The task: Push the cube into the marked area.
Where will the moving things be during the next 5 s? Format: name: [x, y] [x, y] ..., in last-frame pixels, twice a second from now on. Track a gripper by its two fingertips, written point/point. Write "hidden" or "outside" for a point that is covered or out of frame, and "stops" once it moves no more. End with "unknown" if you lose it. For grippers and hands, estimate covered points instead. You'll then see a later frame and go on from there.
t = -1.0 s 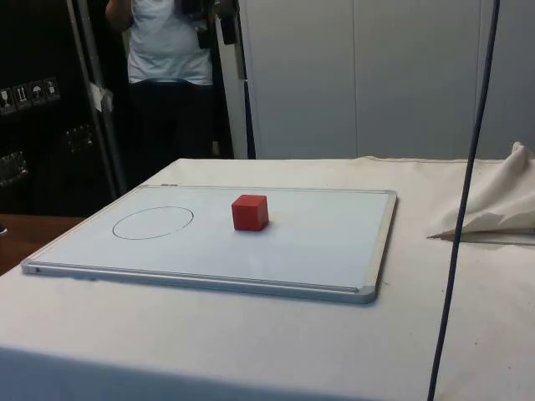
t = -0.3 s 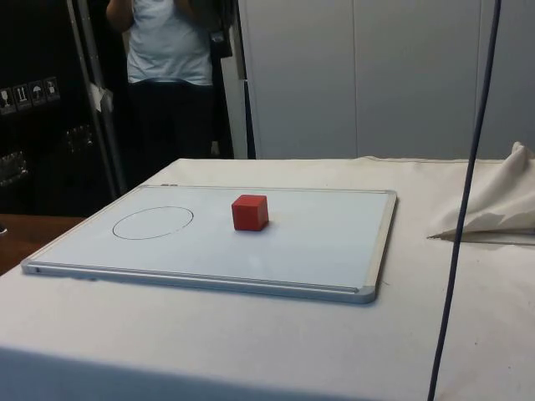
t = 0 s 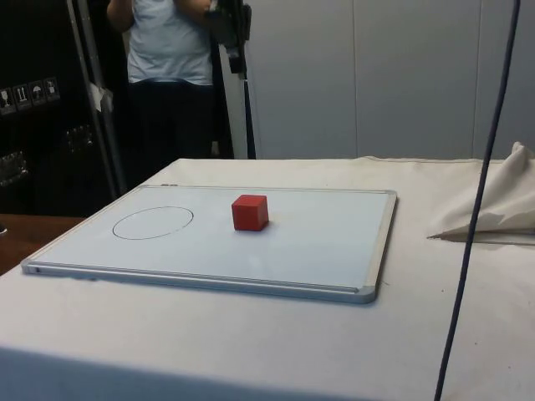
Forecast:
red cube: [250, 212] [250, 212] [250, 212] [250, 212] [250, 212] [250, 212] [247, 212] [239, 213] [231, 214] [221, 215] [208, 217]
robot gripper: [237, 72]/[242, 71] [257, 99]/[261, 98] [274, 131]/[277, 129] [279, 161]/[281, 160] [283, 191]/[286, 190] [283, 212]/[285, 210] [275, 216]/[278, 214] [264, 214]/[266, 212] [252, 212]/[254, 209] [239, 210]/[241, 207] [226, 208]/[228, 205]

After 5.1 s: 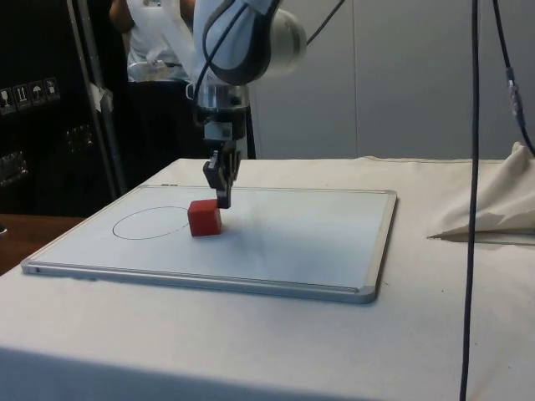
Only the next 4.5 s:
red cube: [205, 217] [186, 220] [166, 221] [150, 219] [146, 216] stops
robot gripper: [223, 207]/[225, 205] [201, 221]/[203, 219] [174, 233]/[177, 231] [154, 231]/[157, 229] [145, 222]/[148, 220] [156, 204]/[159, 202] [172, 192]/[174, 191] [187, 180]/[189, 179] [198, 171]/[200, 170] [196, 166]/[198, 165]

